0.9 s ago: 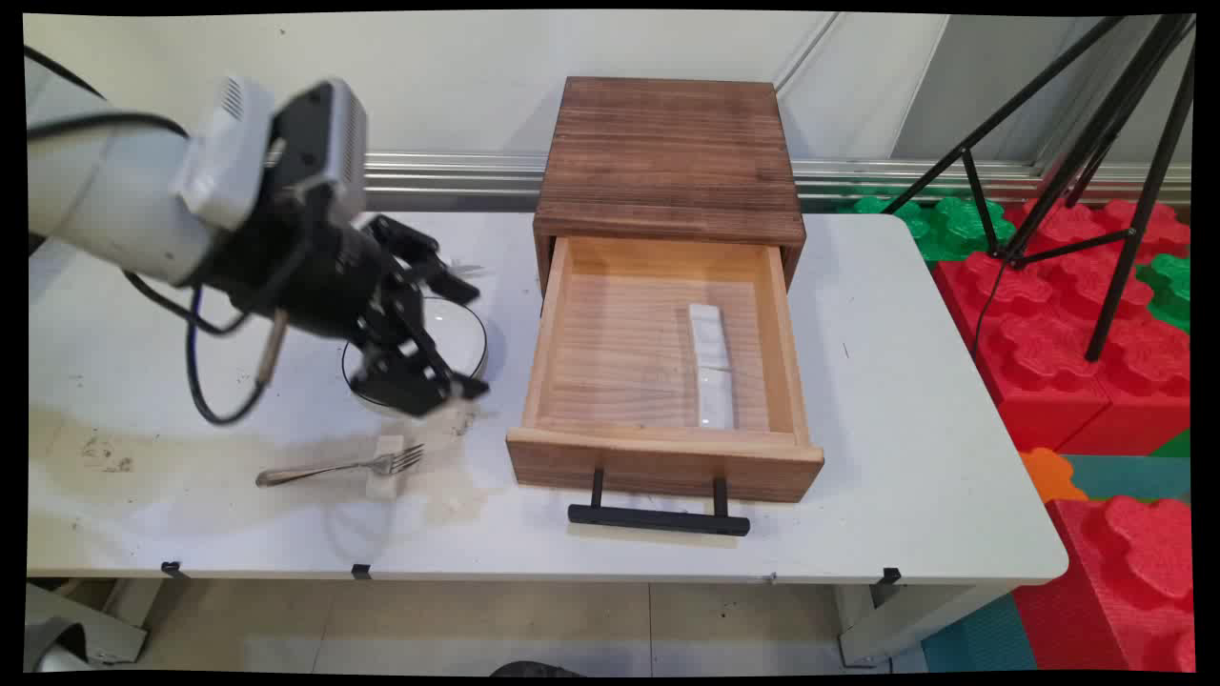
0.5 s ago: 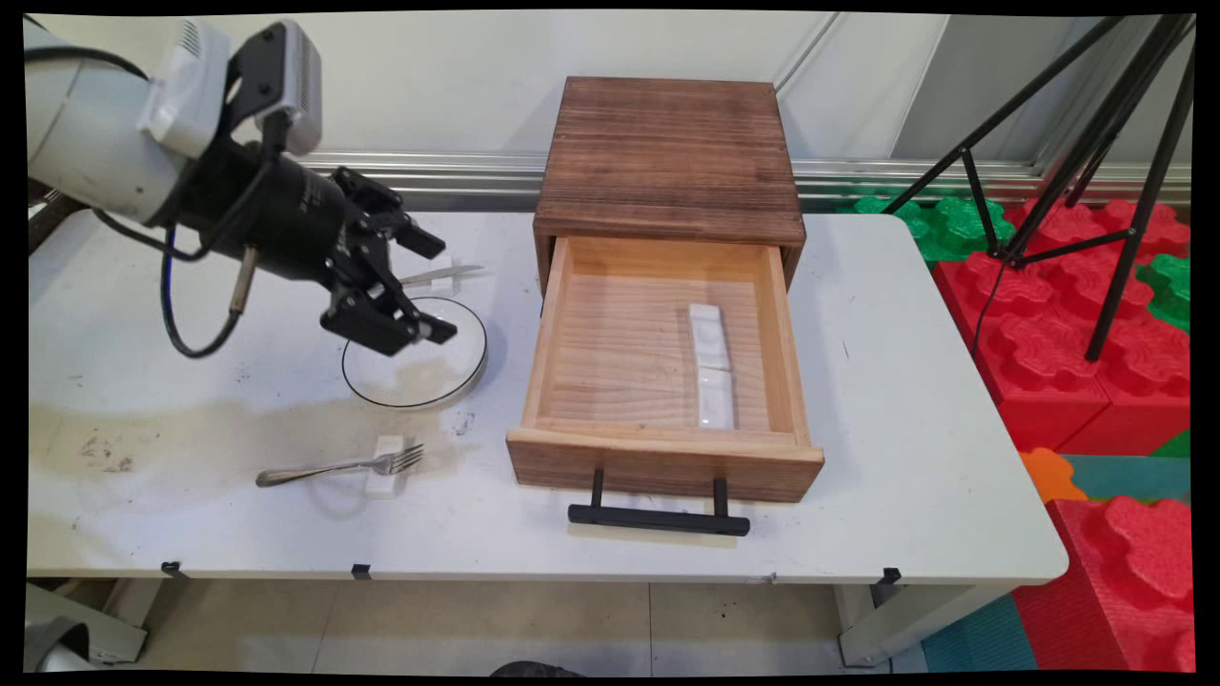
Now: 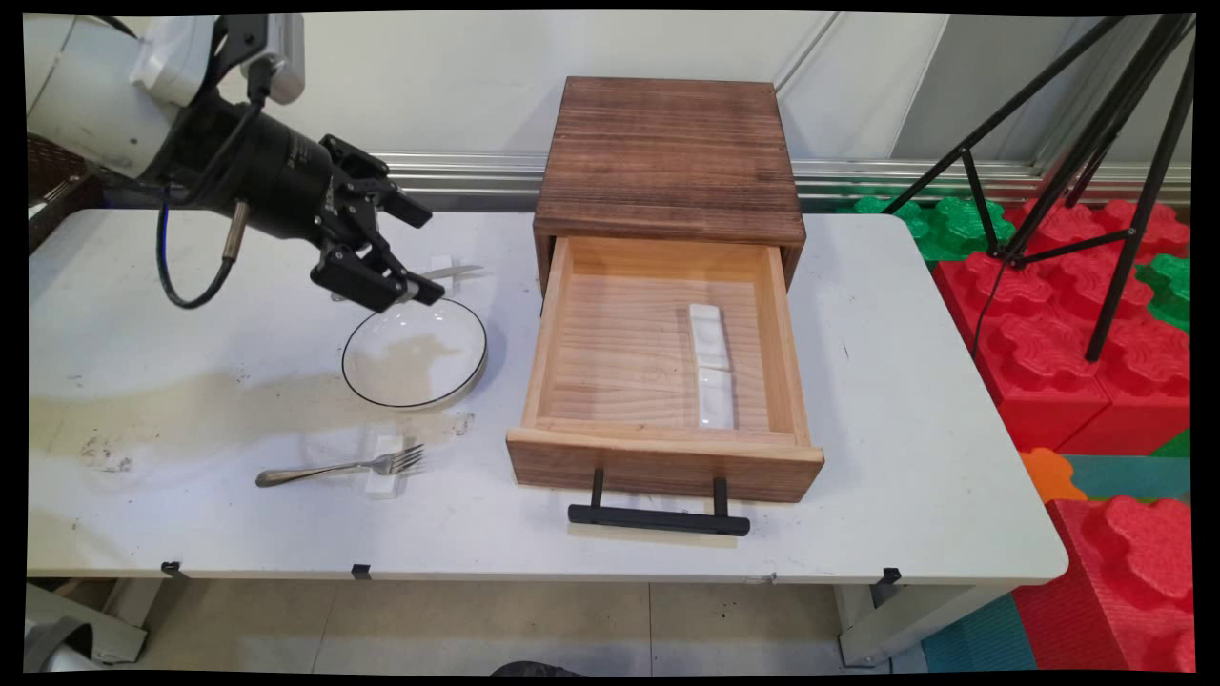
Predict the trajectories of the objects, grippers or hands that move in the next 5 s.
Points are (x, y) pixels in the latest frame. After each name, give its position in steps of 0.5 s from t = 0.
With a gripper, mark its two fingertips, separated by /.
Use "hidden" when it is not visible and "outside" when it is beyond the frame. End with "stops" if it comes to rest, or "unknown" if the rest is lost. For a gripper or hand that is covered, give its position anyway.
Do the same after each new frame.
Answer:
black robot gripper: (427, 217)/(442, 292) (422, 205)/(440, 272) (416, 192)/(439, 252) (405, 198)/(426, 251) (393, 206)/(412, 252) (391, 222)/(405, 261) (397, 243)/(407, 278) (403, 257)/(411, 288) (406, 264)/(412, 288) (408, 271)/(413, 287) (407, 258)/(411, 269)

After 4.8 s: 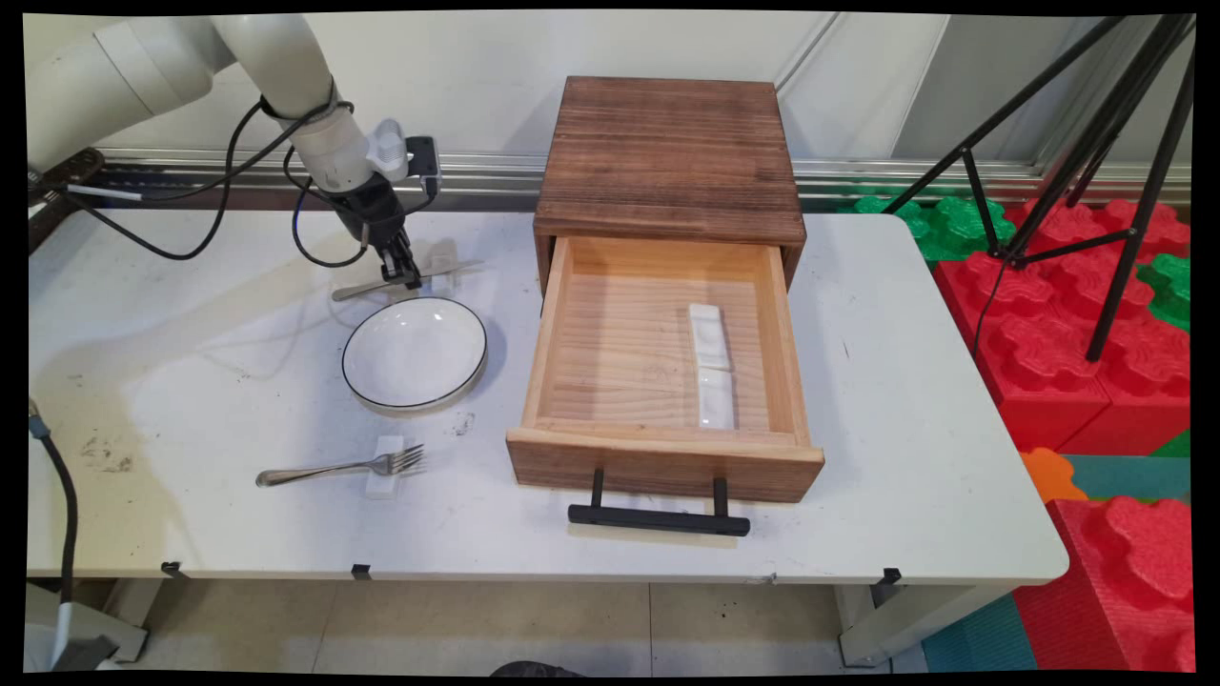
silver table knife: (406, 278) (400, 238) (393, 197) (414, 152) (475, 126) (572, 143) (642, 198) (662, 249) (672, 284) (678, 310) (670, 327)
black robot gripper: (410, 274)/(414, 286) (403, 234)/(408, 245) (397, 193)/(403, 203) (418, 148)/(424, 159) (479, 123)/(485, 137) (574, 143)/(579, 158) (644, 198)/(648, 213) (664, 249)/(667, 263) (674, 284)/(676, 298) (680, 310)/(682, 323) (672, 326)/(674, 339)

